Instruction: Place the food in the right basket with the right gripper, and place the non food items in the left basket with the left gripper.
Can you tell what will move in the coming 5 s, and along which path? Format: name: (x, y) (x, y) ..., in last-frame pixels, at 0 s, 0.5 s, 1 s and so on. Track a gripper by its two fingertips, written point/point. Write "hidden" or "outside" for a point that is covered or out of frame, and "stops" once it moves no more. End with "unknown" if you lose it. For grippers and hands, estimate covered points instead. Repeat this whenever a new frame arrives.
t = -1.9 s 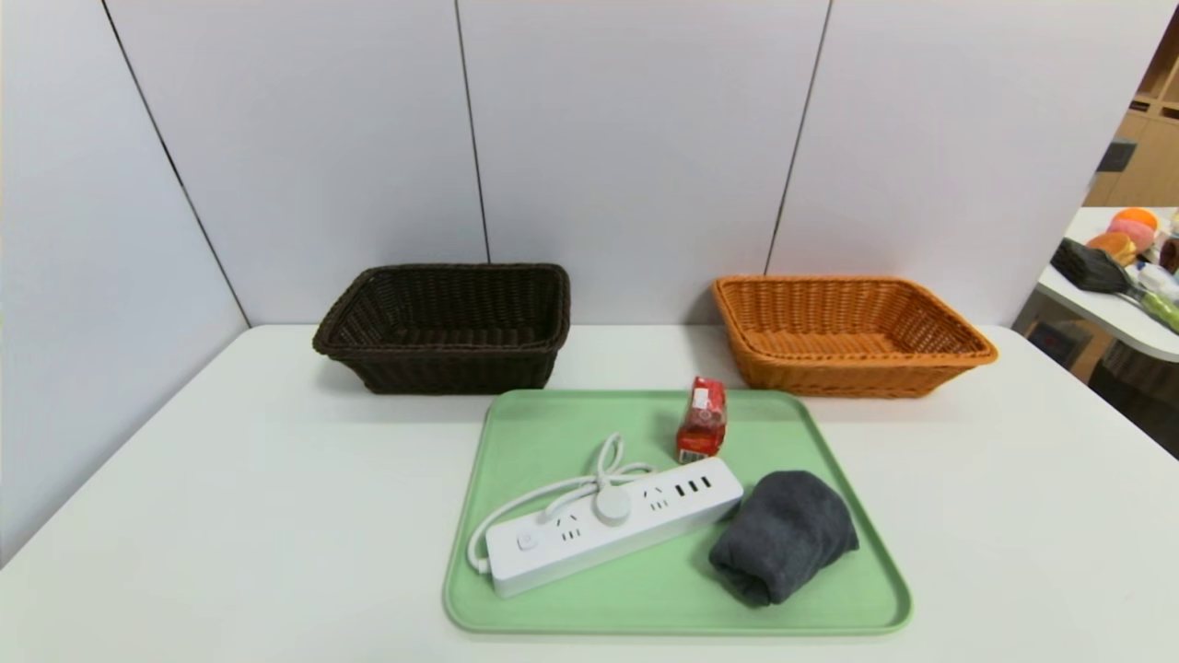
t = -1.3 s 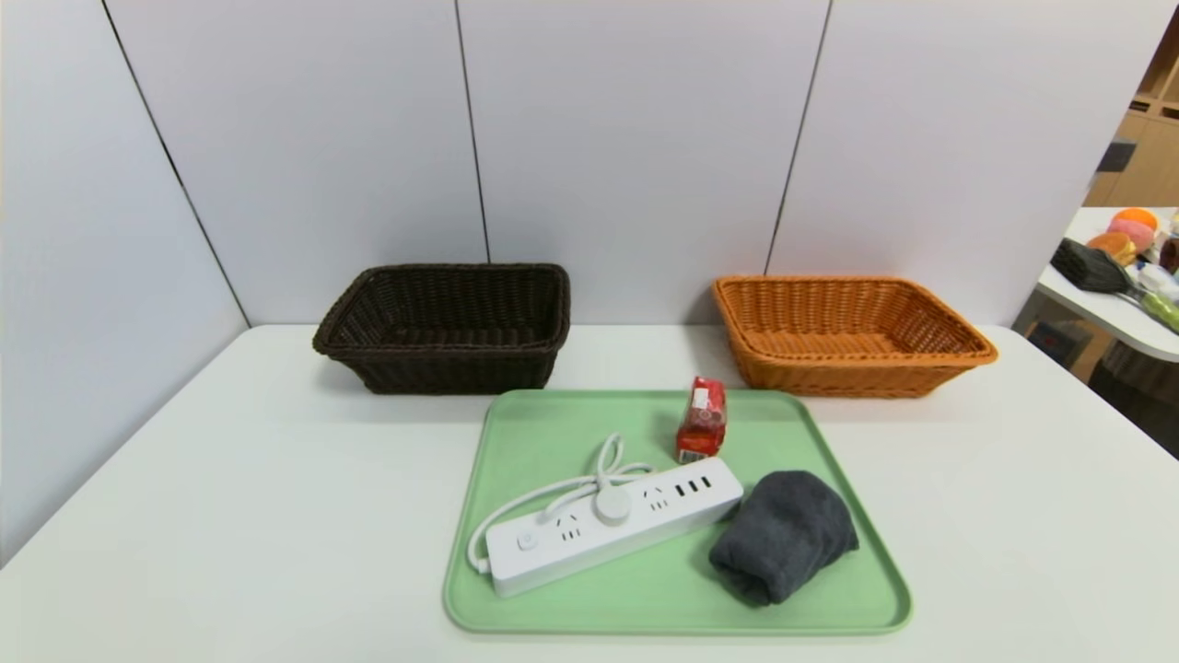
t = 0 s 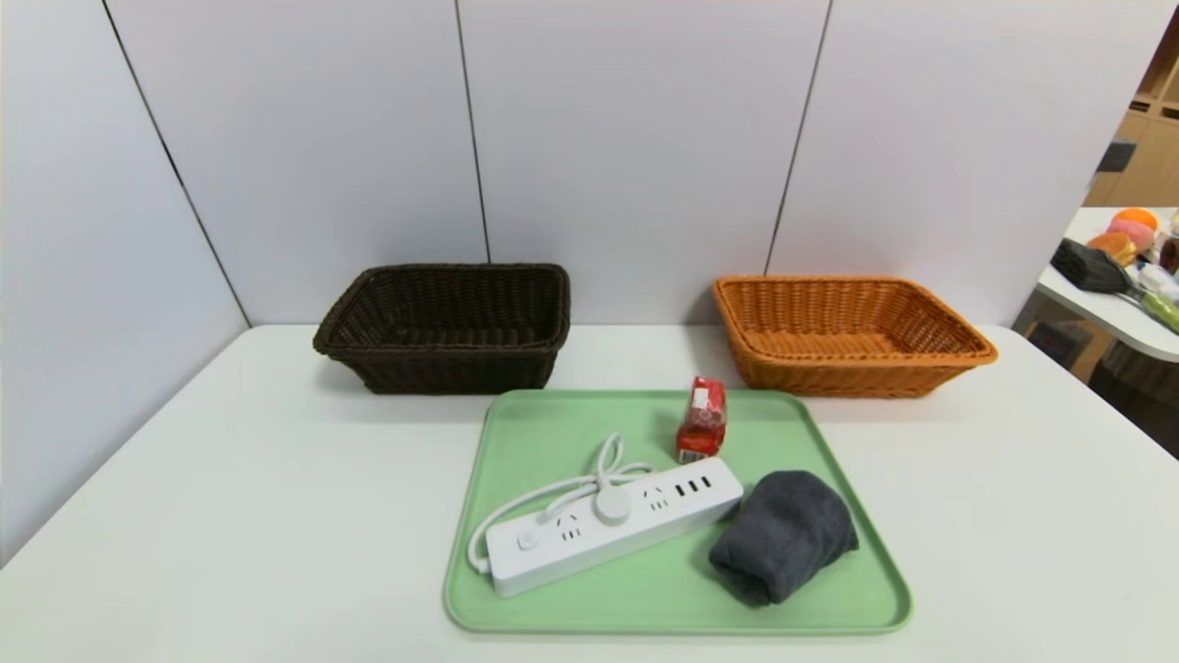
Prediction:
robot's left gripper: outside outside/(43, 281) (114, 302)/(243, 327) (181, 327)/(300, 345) (208, 355)/(321, 371) (213, 359)/(324, 375) (218, 373)/(328, 389) stops
robot's right gripper: outside outside (974, 352)/(1057, 309) (806, 413)/(895, 374) (725, 434)/(811, 395) (709, 426)/(802, 404) (679, 426)/(774, 412) (663, 436)/(757, 421) (661, 416)/(752, 407) (672, 409)/(762, 404) (690, 408)/(744, 405)

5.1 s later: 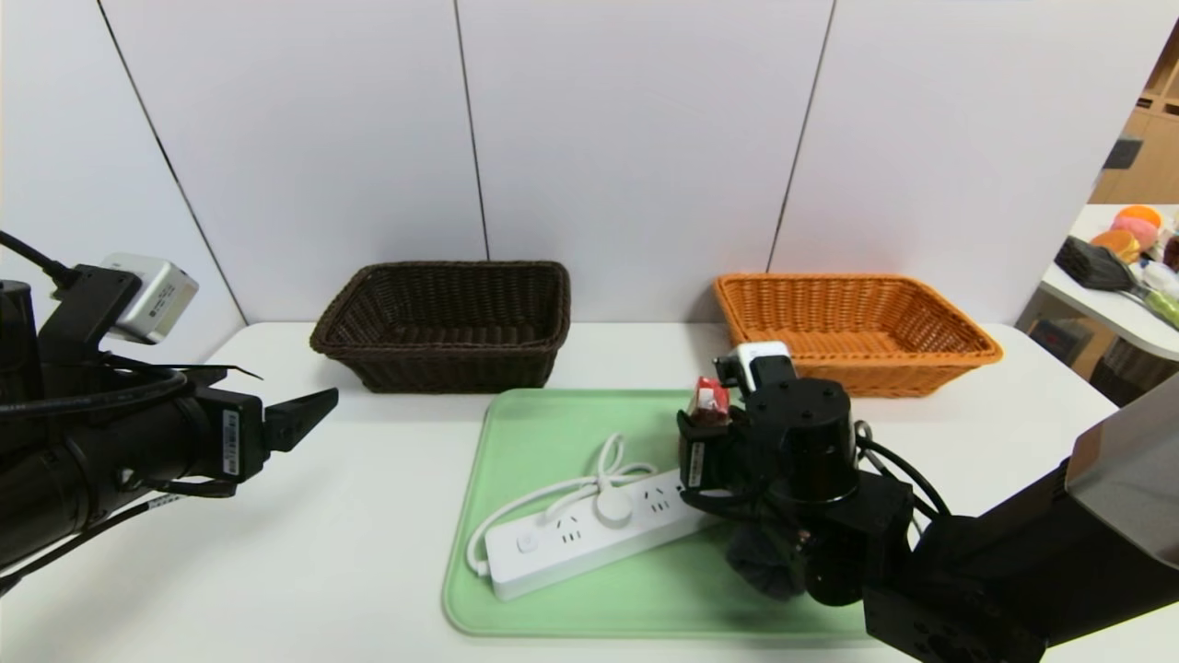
red snack carton: (706, 418) (689, 419) (697, 390) (742, 289) (868, 193) (873, 222) (846, 280) (843, 301) (840, 322) stops
robot's right gripper: (693, 408)/(741, 406) (693, 407)/(706, 407) (699, 388)/(712, 387) (741, 281)/(756, 281) (908, 152)/(923, 154) (895, 197)/(908, 200) (860, 259)/(871, 261) (849, 291)/(859, 293) (843, 300)/(867, 305) (834, 295)/(889, 306) (865, 217)/(942, 233)

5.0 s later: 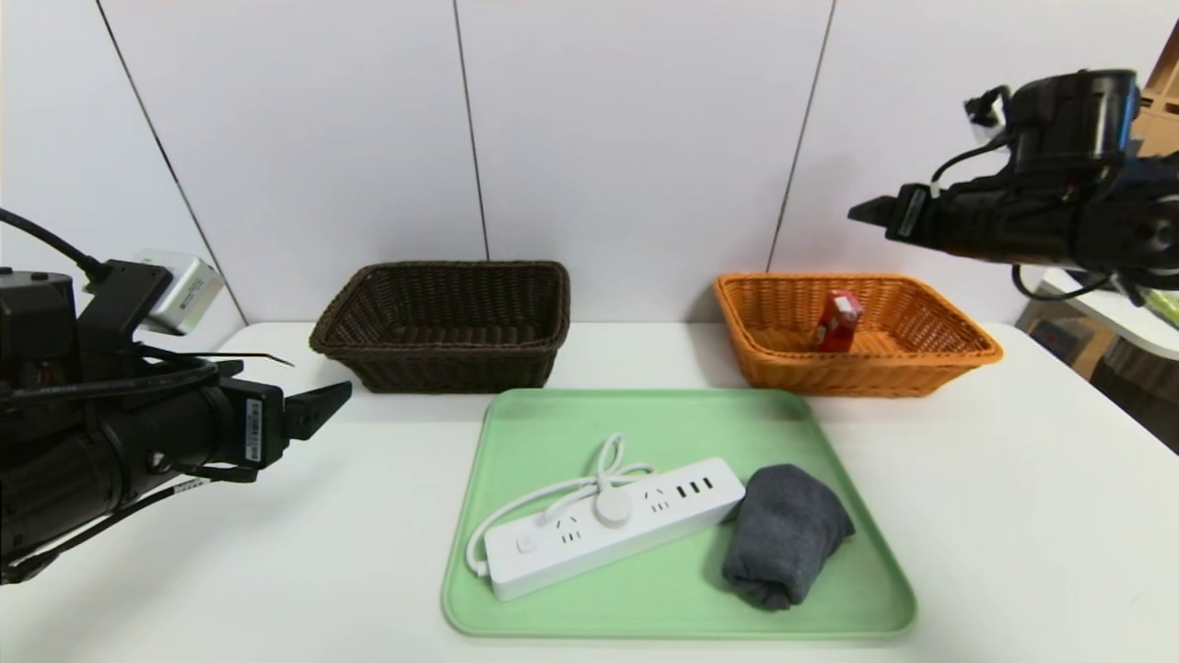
robot's left gripper: (237, 373)/(344, 389) (274, 359)/(378, 382) (279, 359)/(383, 382) (247, 372)/(358, 395) (235, 370)/(348, 393) stops
robot's right gripper: (865, 217)/(942, 233) (931, 189)/(1038, 208) (953, 319)/(1081, 353) (850, 456)/(992, 527) (780, 526)/(922, 580) (740, 525)/(868, 570) (717, 528)/(834, 567) (716, 527)/(832, 565) (716, 540)/(834, 575) (715, 538)/(833, 574) (741, 539)/(818, 562)

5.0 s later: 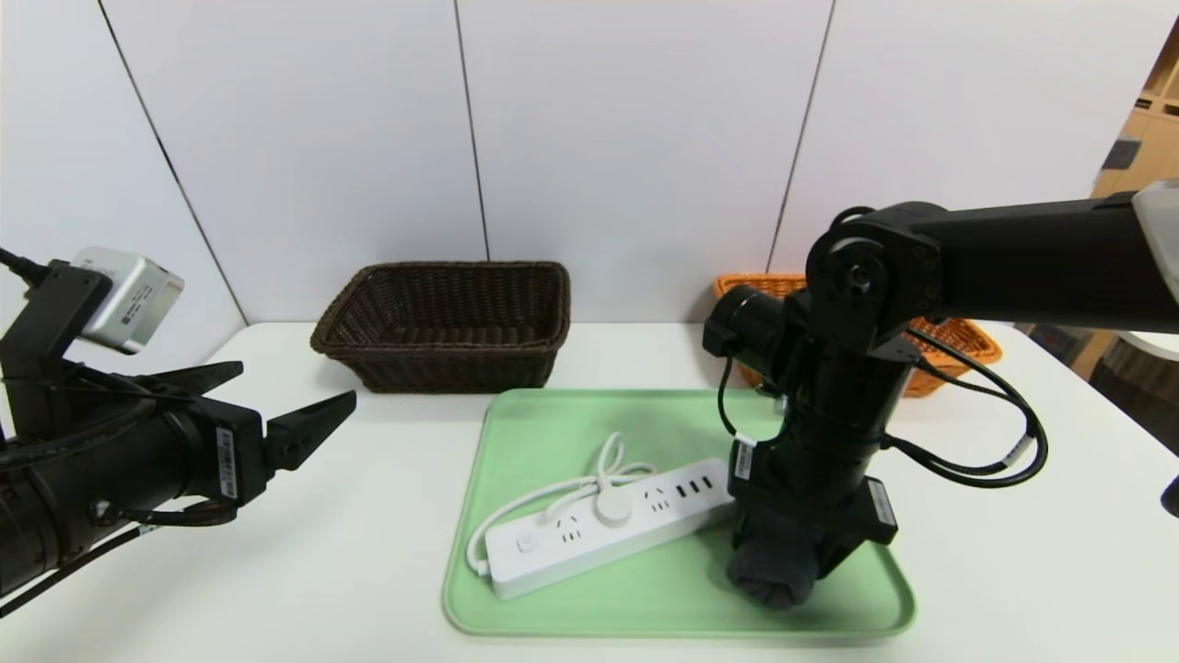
rolled dark grey towel: (788, 536) (792, 541) (805, 521) (773, 312) (648, 150) (568, 169) (529, 225) (518, 263) (519, 273) (497, 304) (481, 324)
robot's left gripper: (235, 375)/(347, 399) (236, 377)/(348, 401) (236, 375)/(348, 399) (234, 377)/(347, 402) (232, 389)/(345, 414) (234, 400)/(345, 426) (239, 419)/(349, 447) (240, 429)/(348, 457) stops
robot's right gripper: (741, 539)/(818, 562) (772, 554)/(781, 556) (785, 542)/(795, 545) (779, 349)/(788, 351) (646, 148)/(654, 151) (560, 171)/(567, 173) (512, 234)/(518, 235) (512, 271)/(518, 271) (506, 273)/(517, 274) (490, 278)/(540, 280) (489, 265)/(555, 266)

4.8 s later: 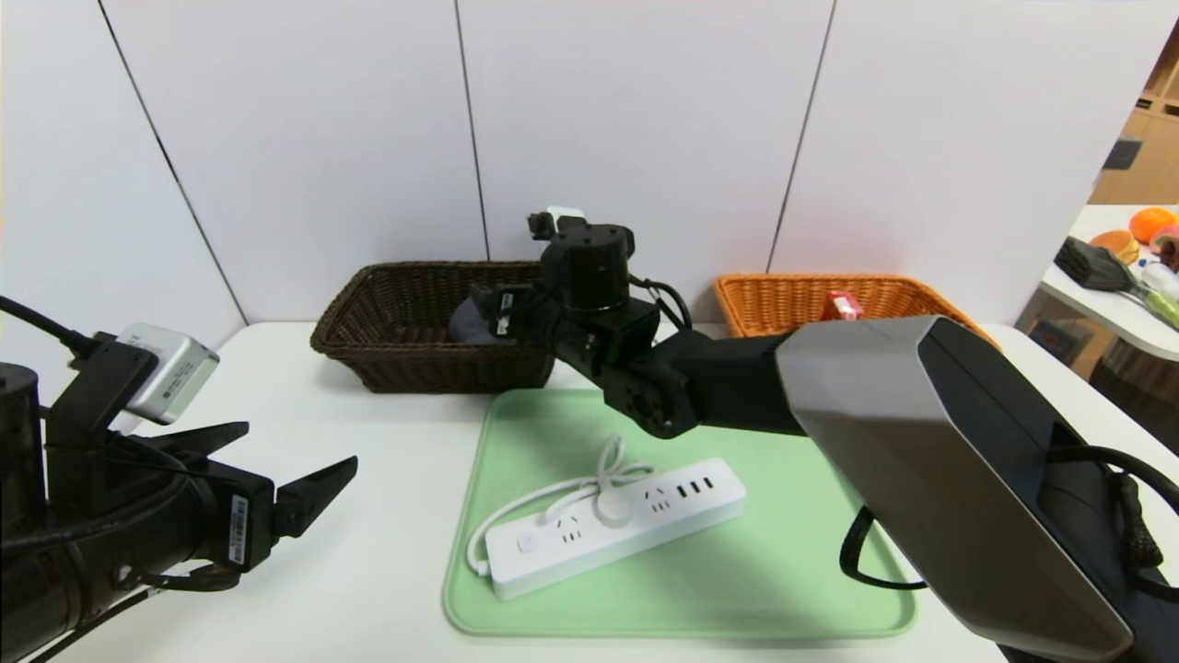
robot's left gripper: (241, 435)/(349, 464) (244, 416)/(352, 445) (338, 374)/(438, 421) (498, 393)/(582, 469) (540, 416)/(616, 487) (526, 454)/(596, 525) (520, 451)/(588, 521) (521, 452)/(588, 520) (521, 444)/(587, 506) stops
robot's right gripper: (484, 276)/(546, 277) (508, 218)/(584, 224) (666, 137)/(766, 146) (826, 140)/(941, 172) (850, 134)/(965, 170) (850, 143)/(965, 178) (849, 151)/(964, 185) (855, 146)/(971, 182) (852, 148)/(967, 186) (840, 152)/(954, 190) (836, 153)/(950, 192)

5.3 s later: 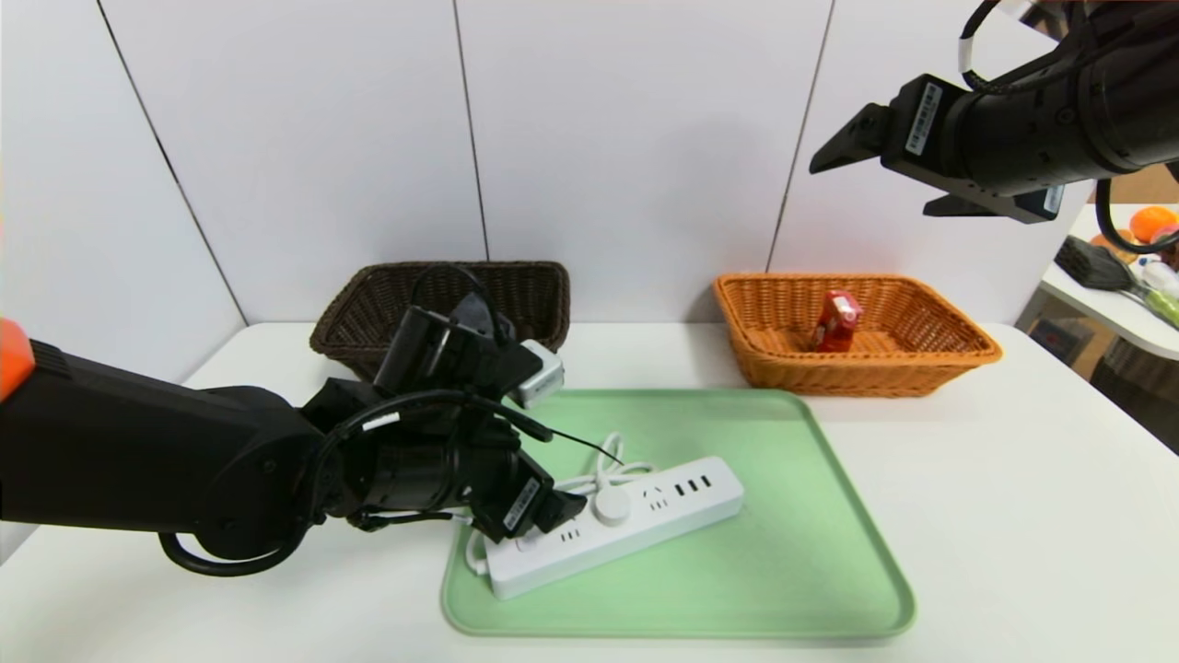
white power strip: (608, 521) (600, 512) (588, 484) (598, 474) (607, 462) (613, 448) (618, 413) (591, 333) (481, 257) (442, 264) (420, 273)
robot's left gripper: (517, 439)/(582, 499) (526, 448)/(570, 487) (546, 465)/(549, 468) (550, 457)/(553, 460) (577, 443)/(581, 446) (592, 422)/(596, 426) (598, 381)/(602, 384) (554, 301)/(558, 303) (440, 224)/(445, 224) (417, 231)/(421, 231) (390, 244)/(395, 244)
robot's right gripper: (834, 153)/(948, 191) (832, 152)/(947, 191) (833, 150)/(947, 189) (833, 152)/(947, 191) (833, 155)/(947, 195) (832, 161)/(945, 202) (829, 163)/(942, 204) (830, 169)/(944, 208) (836, 167)/(951, 207) (847, 179)/(962, 221) (846, 184)/(960, 226)

